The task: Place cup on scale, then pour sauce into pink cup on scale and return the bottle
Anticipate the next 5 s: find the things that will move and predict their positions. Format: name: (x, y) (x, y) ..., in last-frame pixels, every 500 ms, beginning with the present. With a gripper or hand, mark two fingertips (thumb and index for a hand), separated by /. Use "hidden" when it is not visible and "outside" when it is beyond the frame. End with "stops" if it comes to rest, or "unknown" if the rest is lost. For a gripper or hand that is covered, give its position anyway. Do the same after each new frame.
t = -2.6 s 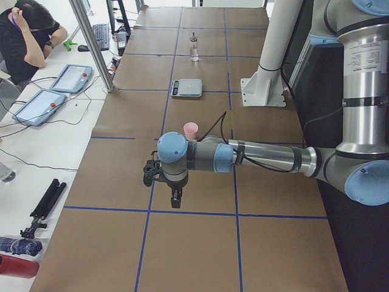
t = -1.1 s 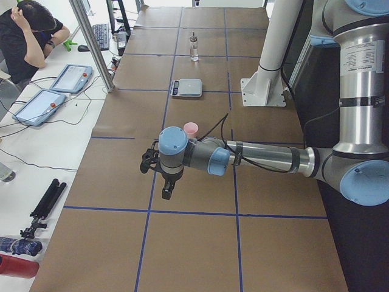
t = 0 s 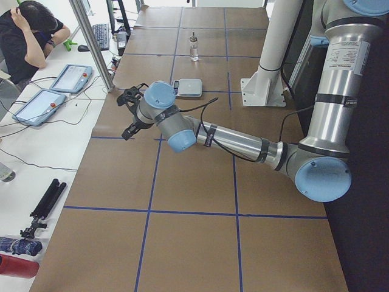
pink cup: hidden hidden (191, 131) (191, 131) (190, 127) (189, 114) (187, 101) (184, 90) (181, 80) (184, 81) (186, 81)
left gripper: (124, 139)/(128, 134) (153, 140)/(156, 134) (182, 140)/(184, 135) (191, 138)/(192, 134) (191, 132)/(192, 129) (189, 117)/(190, 114) (187, 103)/(188, 100) (183, 92)/(185, 89) (181, 82)/(182, 79) (183, 82)/(184, 79) (184, 82)/(186, 80)

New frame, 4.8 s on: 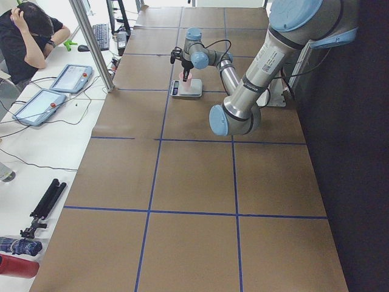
left gripper: (184, 82)/(185, 80) (185, 83)/(186, 80) (178, 86)/(179, 82) (169, 90)/(170, 85) (156, 117)/(156, 112) (142, 148)/(140, 142) (138, 162)/(136, 156) (142, 164)/(139, 158) (145, 165)/(142, 160) stops
right gripper: outside outside outside outside outside (200, 30)/(199, 27) (200, 35)/(200, 31) (200, 42)/(200, 37) (200, 49)/(200, 43) (198, 55)/(197, 47) (196, 56)/(196, 47)
seated person's left-side hand: (24, 13)/(19, 8) (24, 13)/(19, 8) (24, 13)/(19, 8) (24, 13)/(19, 8) (24, 13)/(19, 8) (24, 13)/(19, 8) (23, 13)/(19, 8) (23, 13)/(18, 8) (22, 13)/(18, 8) (19, 16)/(12, 13) (20, 17)/(14, 15)

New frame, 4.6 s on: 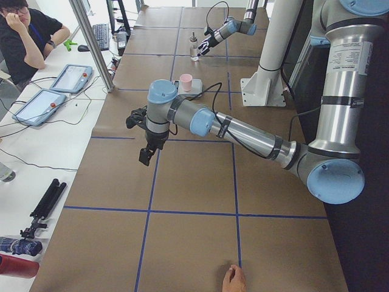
left gripper: (145, 165)/(142, 160) (145, 166)/(142, 160) (146, 166)/(143, 160) (146, 166)/(143, 161) (147, 167)/(144, 162) (148, 169)/(145, 163) (150, 171)/(147, 165) (159, 189)/(158, 184) (169, 208)/(169, 202) (172, 213)/(173, 208) (173, 215)/(174, 209)
right gripper: (198, 56)/(197, 47) (196, 56)/(196, 47) (195, 56)/(194, 47) (193, 55)/(193, 46) (193, 54)/(192, 47) (192, 53)/(192, 46) (191, 52)/(191, 45) stops
seated person's left-side hand: (18, 16)/(11, 13) (21, 17)/(14, 16) (23, 18)/(18, 18) (26, 19)/(21, 20) (27, 19)/(22, 21) (27, 19)/(23, 20) (28, 19)/(24, 20) (28, 19)/(24, 20) (28, 19)/(24, 20) (29, 19)/(25, 18) (29, 18)/(27, 15)

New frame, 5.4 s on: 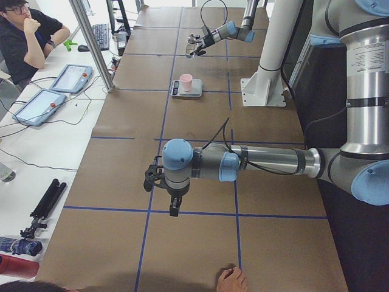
clear glass sauce bottle: (190, 47) (189, 50) (187, 52) (184, 52) (184, 51) (184, 51) (183, 50) (182, 51) stops
left gripper: (174, 216)/(174, 210) (177, 217)/(177, 211) (179, 219)/(180, 213) (181, 220)/(181, 214) (181, 220)/(181, 214) (181, 220)/(181, 214) (181, 220)/(181, 214) (181, 220)/(181, 214) (181, 221)/(181, 215) stops
right gripper: (190, 55)/(188, 43) (188, 58)/(187, 44) (186, 60)/(185, 45) (184, 59)/(184, 44) (183, 58)/(183, 44) (182, 57)/(183, 44) (182, 57)/(182, 45) (181, 57)/(181, 45) stops
seated person's left-side hand: (30, 18)/(28, 12) (30, 18)/(27, 16) (30, 18)/(26, 18) (29, 19)/(27, 14) (29, 19)/(26, 17) (29, 20)/(25, 20) (14, 18)/(8, 18) (12, 17)/(5, 16) stops
foreground person's hand: (230, 269)/(236, 268) (226, 277)/(232, 277) (223, 282)/(229, 283) outside outside outside (230, 288)/(234, 291) stops

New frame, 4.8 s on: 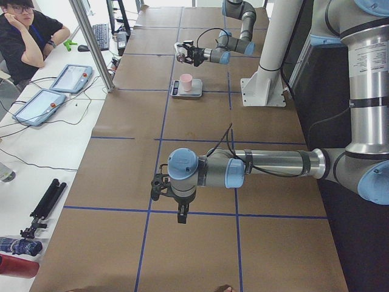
seated person's left-side hand: (14, 16)/(7, 15) (14, 16)/(7, 15) (14, 16)/(7, 15) (11, 17)/(4, 16) (8, 18)/(1, 17) (7, 19)/(1, 18) (7, 20)/(1, 19) (8, 20)/(1, 19) stops

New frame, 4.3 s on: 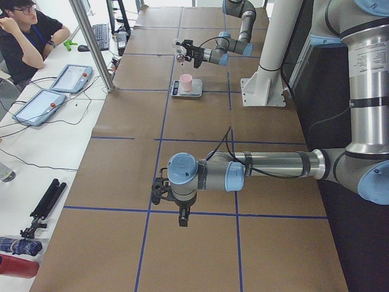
clear glass sauce bottle: (179, 51) (182, 53) (185, 55) (188, 54) (190, 52) (193, 47) (194, 45) (194, 45) stops
right gripper: (178, 56)/(176, 44) (180, 59)/(179, 46) (183, 61)/(181, 49) (186, 61)/(184, 50) (189, 59)/(188, 51) (192, 55)/(191, 48) (193, 51)/(192, 45) (192, 52)/(192, 46) stops
seated person's left-side hand: (10, 19)/(2, 19) (10, 19)/(3, 19) (11, 19)/(3, 19) (34, 30)/(30, 29) (65, 44)/(68, 42) (81, 52)/(88, 49) (79, 56)/(87, 55) stops
background person's hand: outside outside outside outside outside outside outside outside (64, 19)/(68, 23) (68, 21)/(72, 25) (73, 24)/(76, 27)

